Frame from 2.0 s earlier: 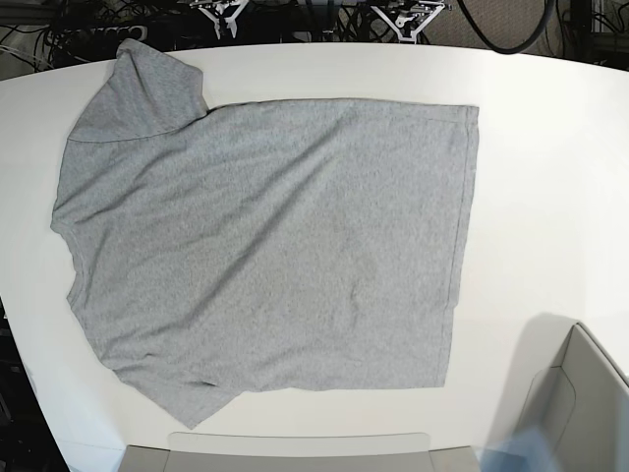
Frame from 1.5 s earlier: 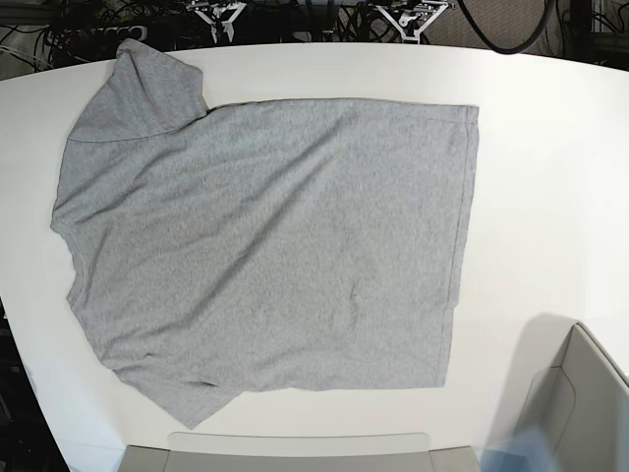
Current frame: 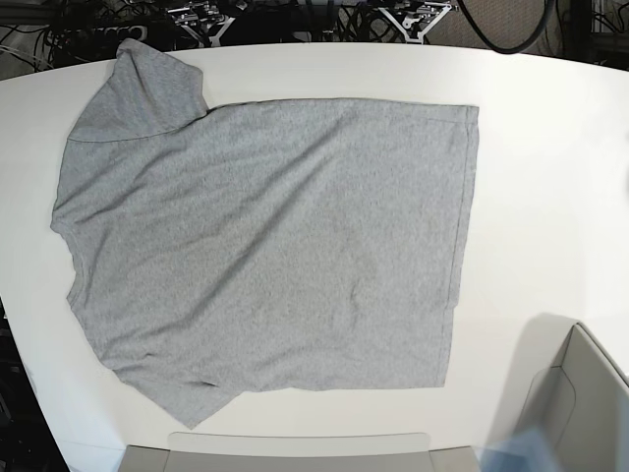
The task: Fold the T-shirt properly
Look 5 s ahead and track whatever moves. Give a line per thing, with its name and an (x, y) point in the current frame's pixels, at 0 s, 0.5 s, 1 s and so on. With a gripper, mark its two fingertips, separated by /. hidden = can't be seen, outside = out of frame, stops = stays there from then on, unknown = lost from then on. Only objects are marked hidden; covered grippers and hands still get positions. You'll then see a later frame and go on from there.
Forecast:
robot's left gripper: (398, 6)/(398, 6) (401, 24)/(401, 24) (425, 7)/(424, 7) (445, 5)/(445, 5) outside (558, 51)/(558, 51) outside (619, 217)/(619, 217) outside (619, 317)/(618, 317) (559, 403)/(559, 403)
robot's right gripper: (219, 17)/(218, 17) (227, 23)/(226, 23) (230, 7)/(230, 7) outside outside outside (235, 20)/(235, 20) (235, 52)/(235, 52) (235, 80)/(235, 80) (238, 89)/(238, 90) (244, 98)/(244, 98)

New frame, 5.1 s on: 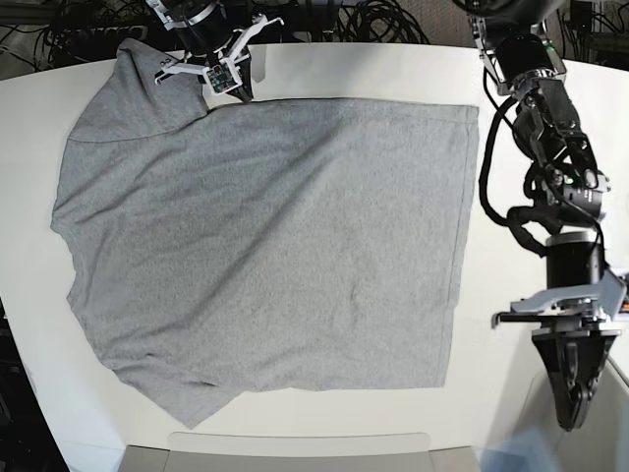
robot's left gripper: (558, 415)/(557, 415) (544, 399)/(539, 400) (508, 355)/(502, 353) (459, 281)/(448, 277) (461, 231)/(451, 226) (459, 222)/(449, 217) (466, 225)/(456, 219) (466, 218)/(456, 212) (458, 179)/(449, 174) (505, 129)/(496, 129) (469, 118)/(459, 117)
robot's right gripper: (243, 99)/(243, 99) (243, 104)/(243, 104) (244, 107)/(244, 107) (205, 98)/(186, 102) (127, 88)/(113, 88) (107, 77)/(95, 76) (118, 74)/(108, 71) (134, 78)/(124, 75) (146, 89)/(136, 87) (141, 89)/(131, 88) (141, 89)/(130, 87)

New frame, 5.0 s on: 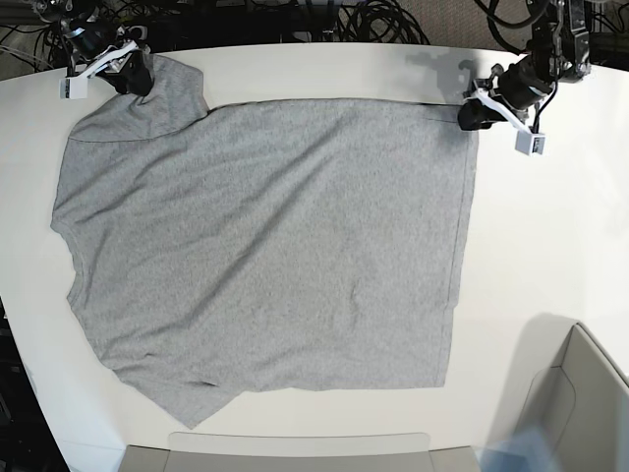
robot's left gripper: (469, 118)/(459, 117) (467, 122)/(465, 122) (462, 110)/(462, 110) (495, 108)/(494, 108) (493, 121)/(487, 120) (471, 115)/(465, 115) (470, 113)/(464, 113) (436, 111)/(430, 110) (455, 129)/(444, 127) (448, 143)/(438, 143) (455, 135)/(445, 134)
robot's right gripper: (141, 89)/(130, 87) (146, 89)/(138, 88) (138, 86)/(136, 86) (127, 87)/(125, 87) stops

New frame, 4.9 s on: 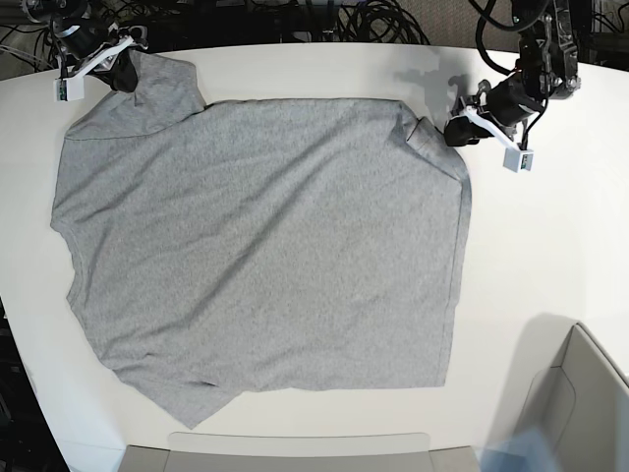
grey T-shirt: (255, 241) (255, 241) (255, 241) (255, 242) (266, 232) (279, 221) (280, 234) (281, 246) (282, 253) stops
robot's left gripper: (456, 134)/(445, 134) (446, 140)/(437, 140) (425, 131)/(415, 130) (422, 128)/(421, 128) (481, 116)/(479, 116) (510, 89)/(509, 89) (507, 126)/(506, 126) (494, 174)/(492, 174) (486, 206)/(485, 206) (485, 214)/(483, 214) (487, 232)/(486, 232)
robot's right gripper: (127, 89)/(126, 89) (126, 89)/(124, 89) (126, 89)/(124, 89) (126, 90)/(124, 90) (98, 95)/(96, 95) (86, 82)/(84, 82) (84, 121)/(82, 121) (88, 168)/(85, 168) (88, 199)/(86, 199) (105, 240)/(103, 240) (113, 241)/(111, 241)

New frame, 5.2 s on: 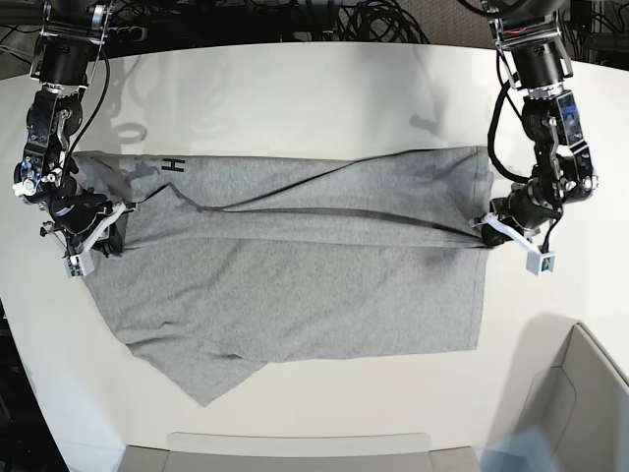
grey T-shirt: (281, 259) (281, 259) (281, 259) (281, 259) (281, 259) (281, 259) (281, 259) (279, 259) (275, 248) (274, 231) (295, 189)
robot's left gripper: (486, 232)/(485, 232) (495, 245)/(488, 245) (492, 210)/(483, 209) (485, 198)/(477, 196) (488, 188)/(478, 188) (494, 167)/(484, 169) (484, 172)/(475, 176) (458, 183)/(453, 184) (479, 166)/(478, 167) (494, 135)/(493, 136) (522, 83)/(521, 83)
robot's right gripper: (115, 250)/(113, 250) (119, 253)/(99, 258) (51, 174)/(35, 170) (78, 177)/(64, 172) (86, 180)/(73, 175) (84, 176)/(70, 172) (84, 176)/(70, 171) (80, 169)/(78, 168) (63, 156)/(61, 155) (59, 143)/(57, 143) (73, 116)/(72, 116)

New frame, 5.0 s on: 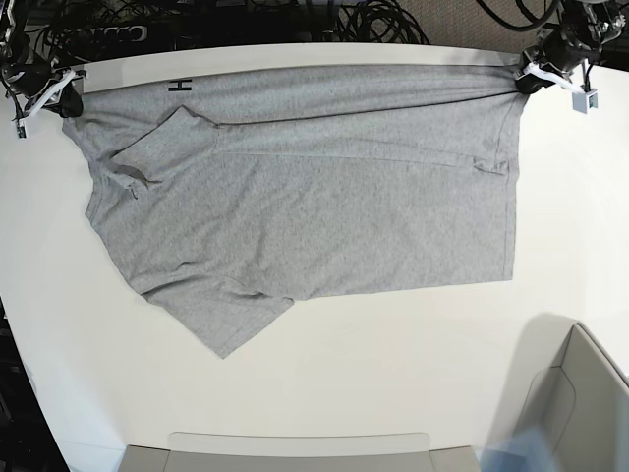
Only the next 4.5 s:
grey T-shirt: (295, 189) (295, 190) (295, 189) (295, 189) (295, 189) (296, 183) (298, 178) stops
robot's left gripper: (522, 83)/(521, 83) (529, 105)/(526, 106) (531, 92)/(527, 92) (544, 120)/(541, 120) (499, 185)/(496, 185) (494, 185)/(491, 185) (494, 193)/(490, 193) (493, 192)/(490, 192) (494, 192)/(490, 192) (496, 210)/(492, 210)
robot's right gripper: (73, 116)/(72, 116) (78, 124)/(67, 126) (42, 137)/(32, 137) (53, 168)/(42, 170) (131, 259)/(120, 263) (139, 245)/(128, 248) (139, 212)/(128, 218) (139, 302)/(128, 304) (158, 289)/(148, 288) (200, 291)/(189, 292)

